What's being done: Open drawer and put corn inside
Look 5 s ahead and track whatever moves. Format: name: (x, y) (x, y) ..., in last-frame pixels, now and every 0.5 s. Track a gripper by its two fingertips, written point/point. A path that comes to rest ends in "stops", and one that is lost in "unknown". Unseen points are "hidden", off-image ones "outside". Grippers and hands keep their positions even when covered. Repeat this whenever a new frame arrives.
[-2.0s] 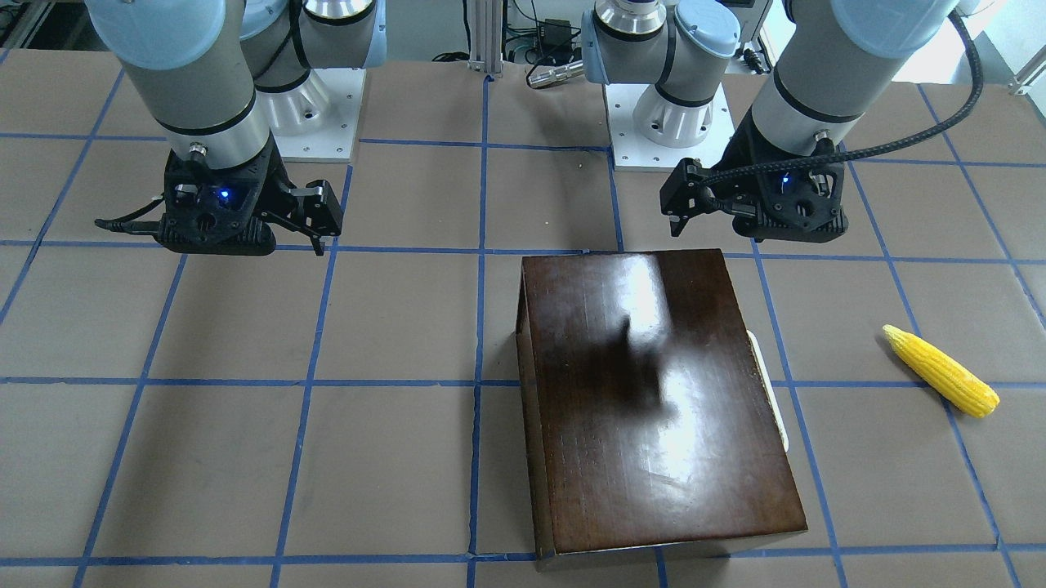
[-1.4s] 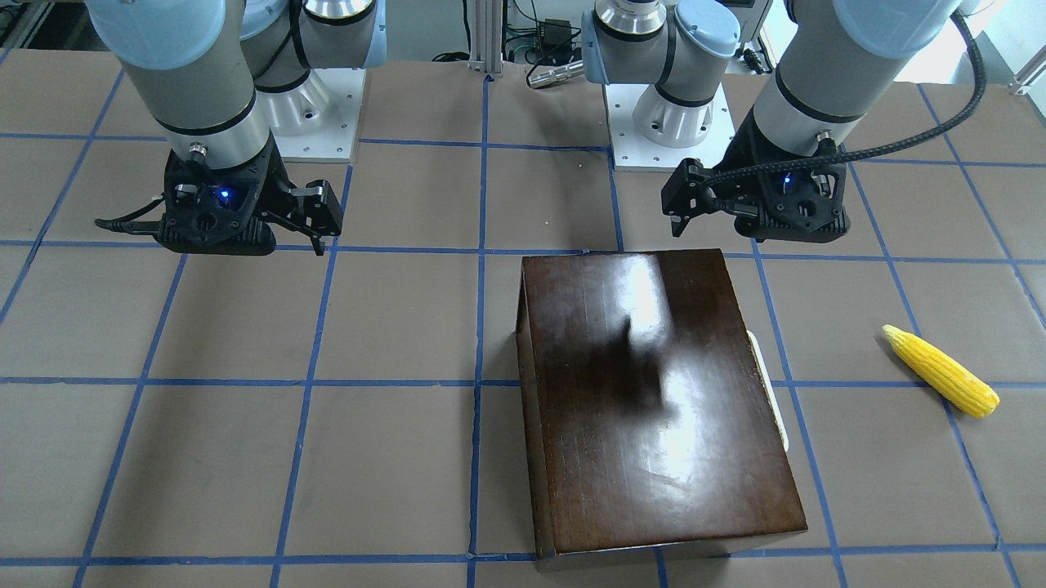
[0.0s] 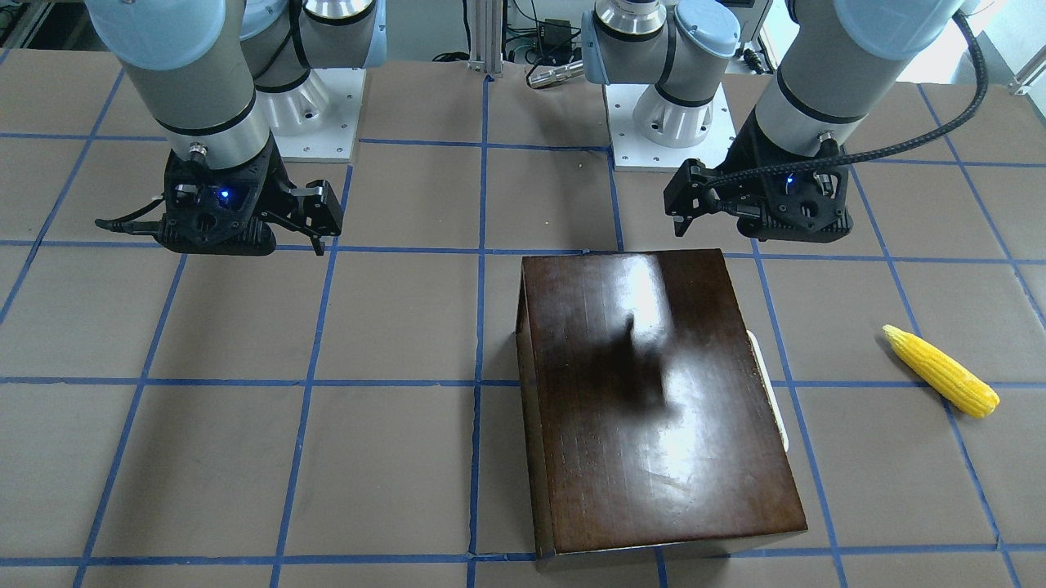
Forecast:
robot's left gripper: (753, 236)/(678, 232) (754, 234)/(679, 230) (766, 234)/(690, 231) (812, 238)/(737, 240) (889, 253)/(816, 259) (936, 290)/(865, 285) (898, 336)/(836, 323) (846, 366)/(795, 352) (819, 378)/(773, 365) (803, 384)/(760, 373) (790, 384)/(749, 373)

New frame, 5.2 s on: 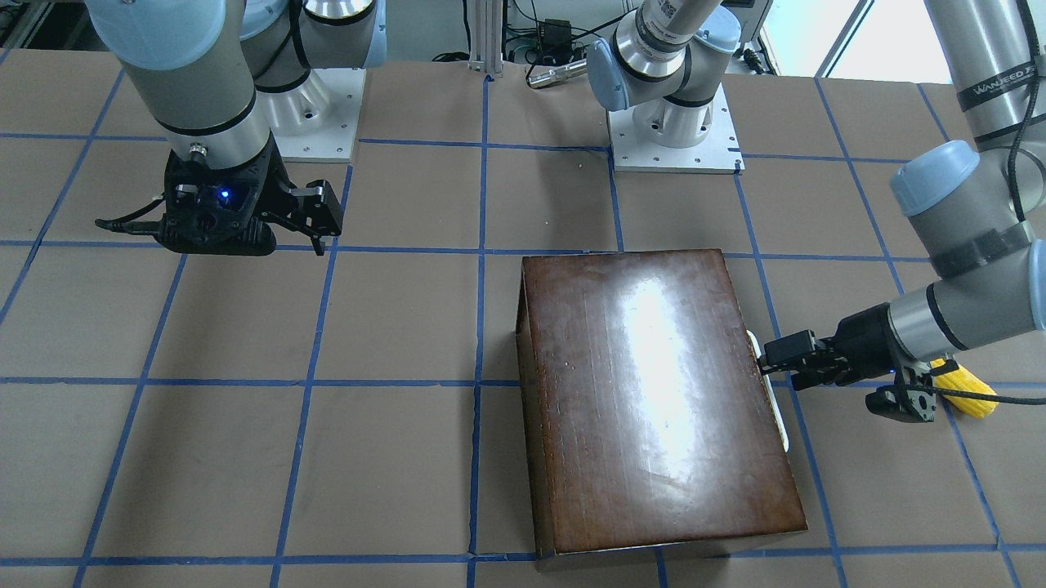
wooden drawer with white handle: (758, 392) (758, 392) (764, 394) (771, 396) (777, 397) (784, 397) (788, 396) (793, 396) (797, 395) (801, 397) (805, 398)
robot's left gripper: (788, 384)/(747, 372) (788, 386)/(746, 374) (802, 393)/(758, 381) (817, 397)/(770, 385) (822, 395)/(776, 384) (838, 392)/(792, 380) (845, 391)/(798, 379) (851, 390)/(803, 377) (862, 388)/(815, 375) (871, 392)/(822, 377) (881, 395)/(831, 378)

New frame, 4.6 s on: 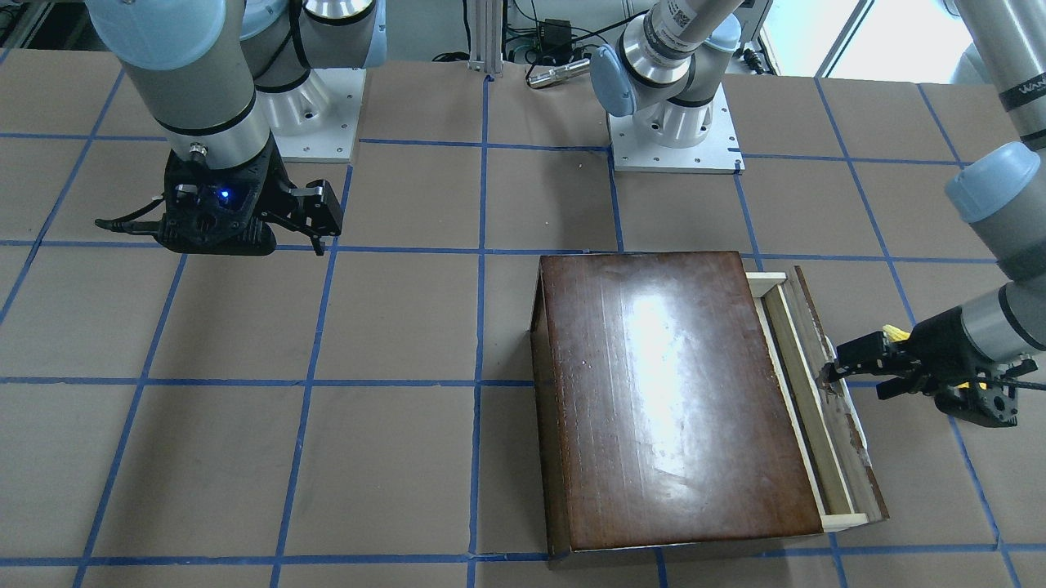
wooden drawer with white handle: (802, 397) (806, 398) (809, 399) (811, 400) (814, 400) (822, 400) stops
robot's left gripper: (874, 393)/(824, 377) (882, 395)/(831, 378) (890, 399)/(838, 381) (896, 399)/(843, 380) (902, 398)/(849, 379) (911, 397)/(857, 378) (921, 398)/(867, 378) (950, 385)/(893, 366) (1019, 357)/(959, 351) (1037, 336)/(989, 349) (1026, 335)/(987, 357)

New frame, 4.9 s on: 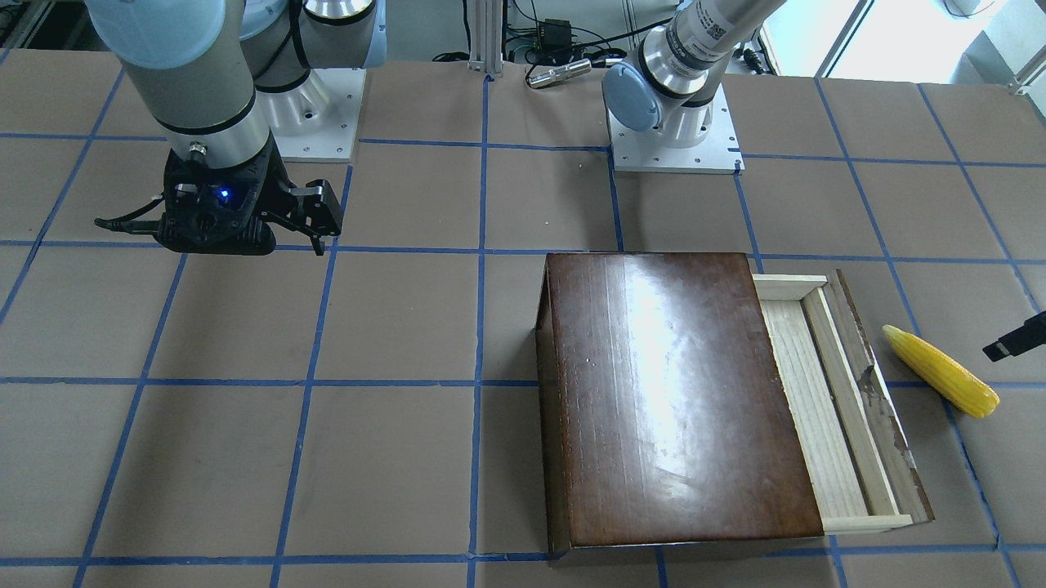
yellow corn cob: (943, 371) (943, 371) (943, 371) (943, 371) (943, 371) (949, 371) (959, 370) (940, 370) (909, 370) (878, 371) (859, 385)
robot's left gripper: (1029, 334)/(989, 356) (1005, 328)/(972, 358) (999, 336)/(968, 371) (980, 353)/(957, 391) (964, 359)/(943, 397) (952, 366)/(937, 393) (962, 373)/(955, 383) (1017, 361)/(1006, 371) (991, 360)/(974, 367) (886, 379)/(866, 382) (855, 397)/(835, 398)

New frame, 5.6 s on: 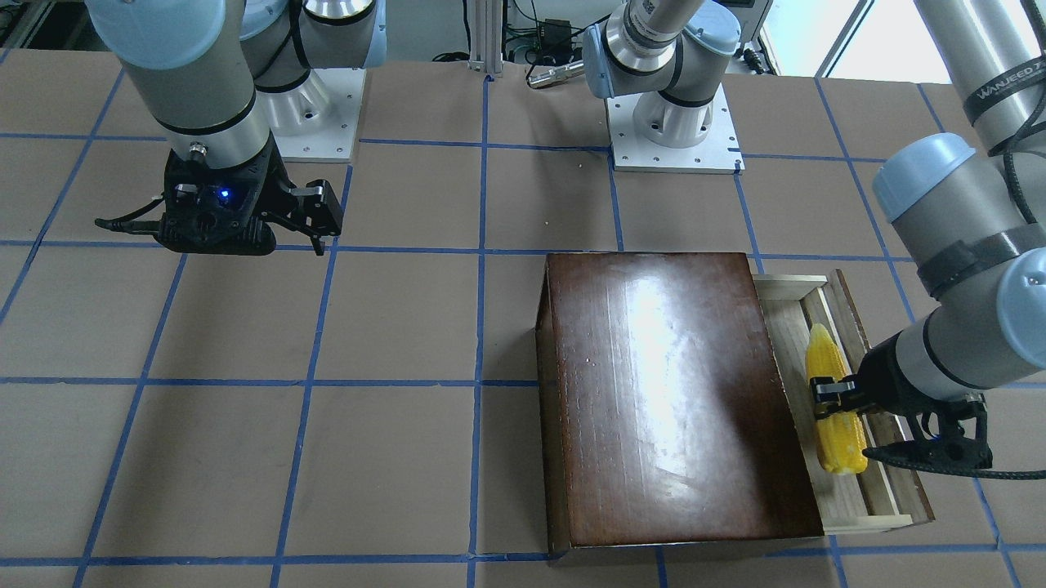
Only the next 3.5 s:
robot's left gripper: (841, 411)/(818, 412) (863, 409)/(802, 410) (880, 400)/(805, 401) (870, 382)/(790, 381) (802, 333)/(721, 328) (762, 299)/(684, 298) (750, 271)/(673, 270) (753, 261)/(677, 260)

